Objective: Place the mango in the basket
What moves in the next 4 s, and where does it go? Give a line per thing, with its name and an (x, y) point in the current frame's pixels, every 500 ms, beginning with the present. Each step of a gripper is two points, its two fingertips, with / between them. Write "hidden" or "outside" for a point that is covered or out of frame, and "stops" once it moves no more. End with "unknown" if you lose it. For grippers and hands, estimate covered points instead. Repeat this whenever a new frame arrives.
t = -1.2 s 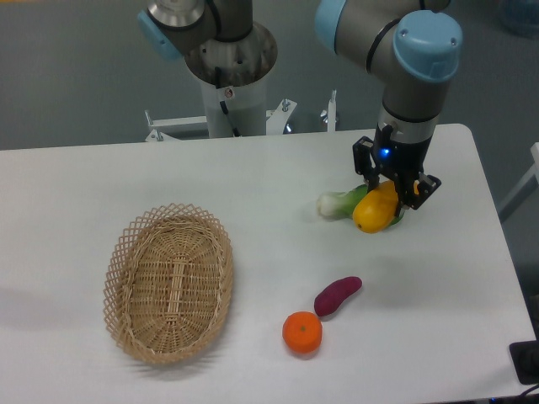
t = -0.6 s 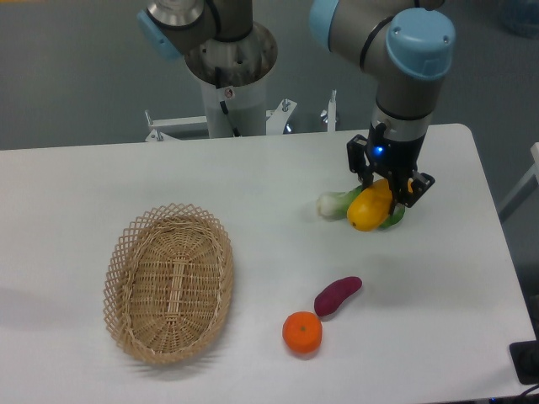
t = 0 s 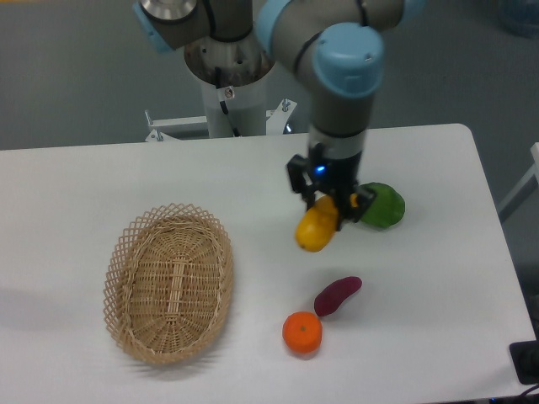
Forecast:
yellow mango: (324, 221) (236, 251) (194, 265) (159, 279) (163, 284) stops
gripper: (337, 225)/(312, 212) (251, 254)/(226, 245) (196, 267)/(172, 259) (171, 280)/(149, 269) (186, 284)/(147, 265) (222, 291)/(176, 276) (322, 288)/(267, 276) (386, 241)/(332, 221) (403, 218)/(353, 194)

